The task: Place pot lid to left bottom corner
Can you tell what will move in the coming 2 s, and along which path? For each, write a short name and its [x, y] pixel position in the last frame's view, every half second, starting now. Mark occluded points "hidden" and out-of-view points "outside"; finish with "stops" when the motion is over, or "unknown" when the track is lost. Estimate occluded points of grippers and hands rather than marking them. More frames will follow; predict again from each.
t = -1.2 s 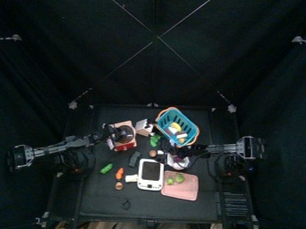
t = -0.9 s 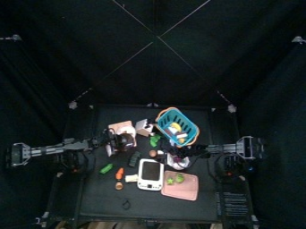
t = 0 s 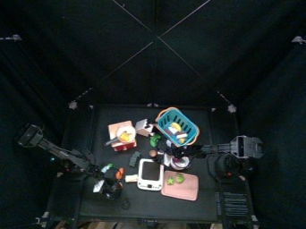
transparent pot lid: [112, 191] [110, 196] [111, 194] [114, 192] [115, 190]
small brown cup: [119, 186] [119, 186] [120, 185] [122, 181] [121, 179]

